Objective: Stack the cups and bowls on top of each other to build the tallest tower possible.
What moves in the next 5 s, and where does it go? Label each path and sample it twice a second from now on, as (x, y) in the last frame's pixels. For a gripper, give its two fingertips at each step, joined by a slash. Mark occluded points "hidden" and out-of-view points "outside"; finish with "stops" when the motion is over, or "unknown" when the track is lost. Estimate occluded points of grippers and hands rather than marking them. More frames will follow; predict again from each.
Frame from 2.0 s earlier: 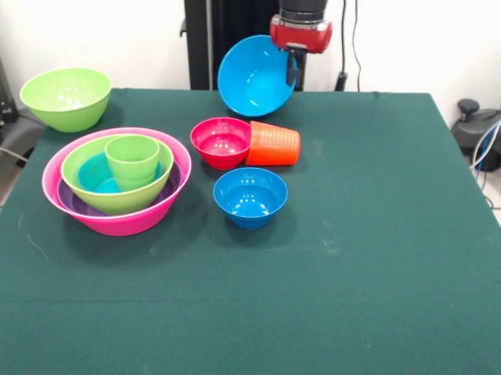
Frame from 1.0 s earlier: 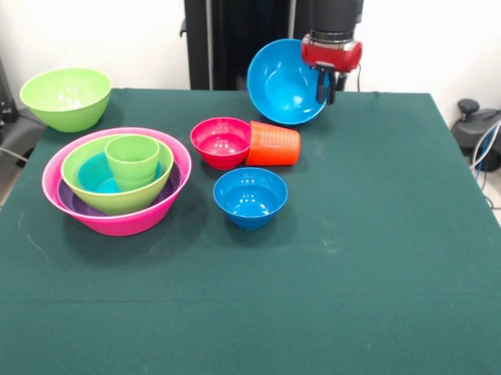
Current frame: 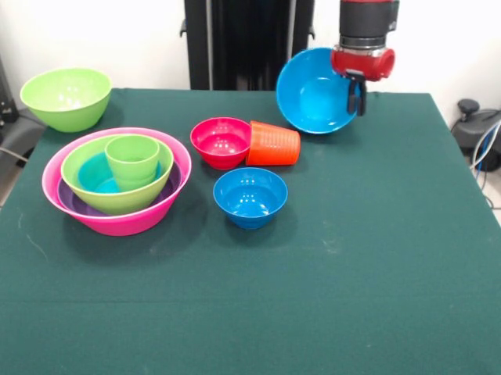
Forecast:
large light blue bowl: (318, 91) (347, 103) (368, 117) (339, 105) (297, 98) (284, 85) (284, 83) (290, 90) stops
gripper: (358, 115)/(358, 115) (387, 113)/(387, 113) (400, 98)/(400, 98) (368, 85)/(368, 85) (319, 81)/(319, 81) (307, 73)/(304, 71) (311, 76)/(296, 65) (310, 71)/(295, 60) (323, 44)/(307, 33) (331, 39)/(313, 31) (295, 47)/(276, 40)

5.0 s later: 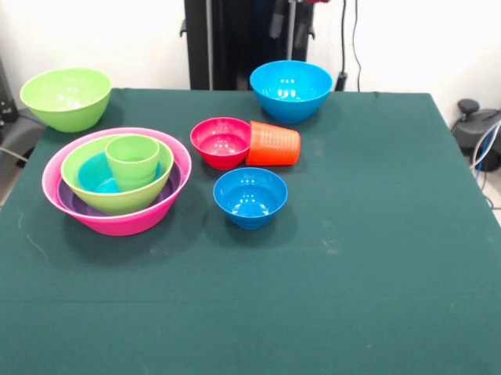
large light blue bowl: (291, 91) (291, 91) (291, 91) (291, 91) (282, 85) (275, 82) (272, 83) (280, 99) (278, 100) (277, 99) (274, 99)
gripper: (269, 53)/(252, 45) (269, 63)/(250, 54) (281, 81)/(261, 73) (280, 104)/(260, 97) (273, 115)/(252, 111) (260, 117)/(240, 113) (264, 112)/(243, 109) (256, 96)/(235, 92) (262, 100)/(240, 96) (270, 116)/(247, 114) (246, 127)/(225, 125)

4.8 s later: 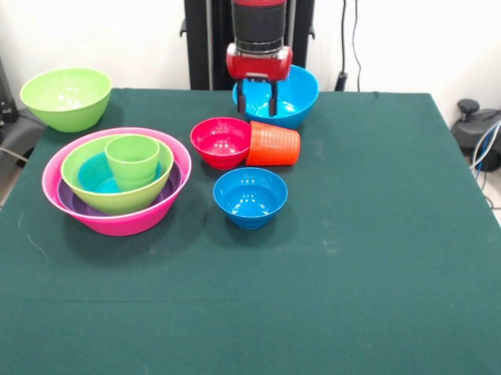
large light blue bowl: (276, 97) (271, 102) (266, 107) (261, 113) stops
small red bowl: (222, 143) (218, 147) (214, 150) stops
orange ribbed cup: (272, 145) (271, 155) (270, 164) stops
gripper: (271, 116)/(248, 113) (248, 127)/(227, 125) (227, 118)/(206, 115) (216, 104)/(195, 100) (210, 89)/(191, 83) (211, 88)/(195, 81) (219, 96)/(206, 87) (212, 101)/(201, 93) (208, 108)/(198, 101) (214, 119)/(204, 112) (221, 128)/(211, 121)

